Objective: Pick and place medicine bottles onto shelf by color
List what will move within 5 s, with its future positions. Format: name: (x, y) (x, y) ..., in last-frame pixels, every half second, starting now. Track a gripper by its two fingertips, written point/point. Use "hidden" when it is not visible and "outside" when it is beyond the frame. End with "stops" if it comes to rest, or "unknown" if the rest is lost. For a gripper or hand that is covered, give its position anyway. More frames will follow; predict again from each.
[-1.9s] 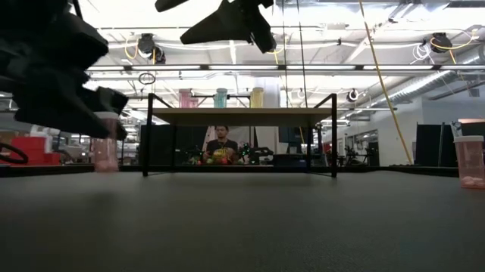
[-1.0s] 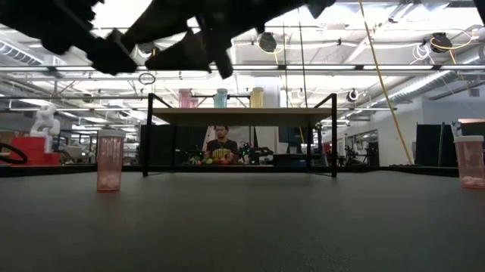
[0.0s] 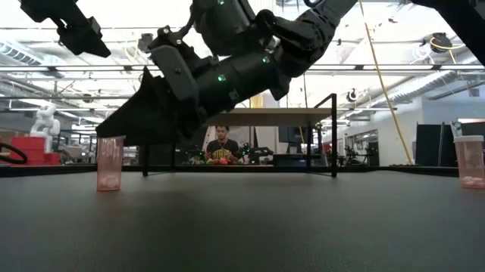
orange pill bottle with white cap: (111, 160) (111, 160) (111, 160) (111, 159) (111, 128) (199, 45) (270, 59) (281, 94) (280, 100) (274, 106) hidden
left gripper: (101, 36)/(110, 54) (101, 36)/(110, 54) (101, 36)/(110, 54) (101, 36)/(110, 54) (101, 36)/(110, 55) (111, 37)/(120, 57) (149, 37)/(146, 58) (163, 53)/(156, 71) (173, 56)/(164, 74) (178, 58)/(168, 75) (180, 57)/(170, 74)
right gripper: (96, 131)/(117, 141) (99, 132)/(115, 140) (101, 133)/(113, 139) (103, 134)/(111, 138) (104, 100)/(113, 105) (193, 27)/(199, 32) (264, 48)/(269, 52) (277, 84)/(284, 87) (279, 90)/(285, 94) (279, 89)/(286, 93) (275, 87)/(281, 92)

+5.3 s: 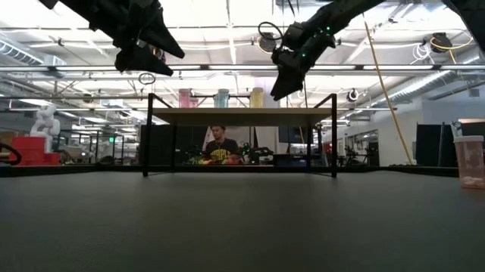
orange pill bottle with white cap: hidden hidden hidden (275, 63) (271, 4) hidden hidden hidden hidden (251, 11) (248, 19)
left gripper: (183, 57)/(173, 74) (184, 59)/(173, 75) (186, 58)/(174, 74) (203, 32)/(192, 52) (225, 0)/(217, 23) outside outside outside outside (252, 5)/(250, 11) (251, 12)/(248, 18)
right gripper: (271, 94)/(275, 100) (274, 104)/(279, 108) (276, 107)/(283, 109) (277, 63)/(282, 67) (277, 6)/(280, 13) outside outside outside outside (250, 2)/(254, 4) (247, 7)/(251, 10)

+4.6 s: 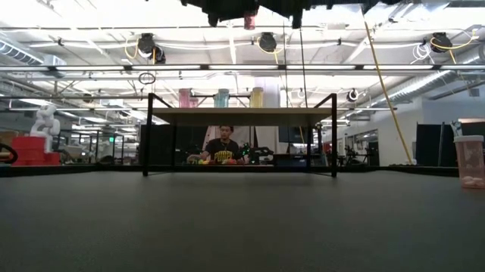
orange pill bottle with white cap: (249, 16) (247, 20) (246, 22) (247, 21) (267, 58) (293, 108) hidden hidden hidden (293, 69) (287, 45)
left gripper: (251, 8)/(249, 16) (251, 13)/(248, 19) (250, 17)/(247, 20) (249, 12)/(246, 23) (244, 14)/(240, 28) (239, 19)/(232, 33) (237, 19)/(231, 32) (234, 25)/(228, 38) (234, 26)/(227, 38) (238, 20)/(232, 29) (252, 17)/(248, 24)
right gripper: (249, 2)/(253, 6) (246, 8)/(251, 11) (246, 8)/(251, 13) (244, 6)/(251, 12) (257, 17)/(263, 23) (276, 43)/(279, 48) (281, 88)/(285, 93) (283, 102)/(287, 106) (288, 112)/(296, 114) (293, 76)/(304, 80) (290, 42)/(300, 49)

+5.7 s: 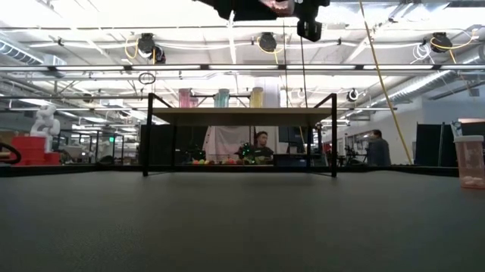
orange pill bottle with white cap: (277, 4) (277, 3) (279, 3) (286, 1) hidden hidden hidden hidden hidden hidden (284, 71)
left gripper: (276, 14)/(274, 18) (276, 12)/(274, 16) (277, 8)/(274, 13) (279, 0)/(277, 5) outside outside outside outside outside (264, 13)/(255, 28) (230, 11)/(228, 15)
right gripper: (282, 0)/(289, 11) (283, 0)/(289, 11) (283, 0)/(287, 10) (283, 0)/(278, 8) outside outside outside outside outside outside (282, 60)/(286, 63)

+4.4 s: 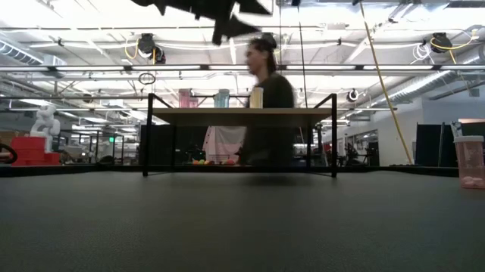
orange pill bottle with white cap: hidden (284, 71) (281, 100) (283, 103) (284, 107) stops
left gripper: (271, 14)/(261, 30) (237, 12)/(234, 18) (230, 2)/(223, 13) (229, 5)/(222, 15) (228, 6)/(221, 17) (216, 9)/(208, 22) (199, 11)/(191, 27) outside outside outside outside
right gripper: outside (282, 60)/(286, 63) (277, 91)/(282, 94) (279, 94)/(284, 97) (280, 97)/(287, 101) (285, 58)/(290, 67) (292, 8)/(296, 22) outside outside outside outside

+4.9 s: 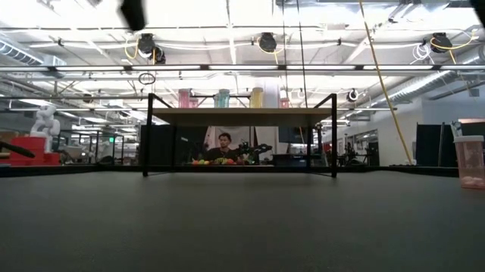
orange pill bottle with white cap: hidden hidden hidden hidden hidden hidden hidden hidden (40, 75) (63, 105) (87, 136)
left gripper: outside outside outside outside outside outside outside outside (47, 65)/(58, 60) (57, 96)/(73, 89) (67, 128)/(87, 119)

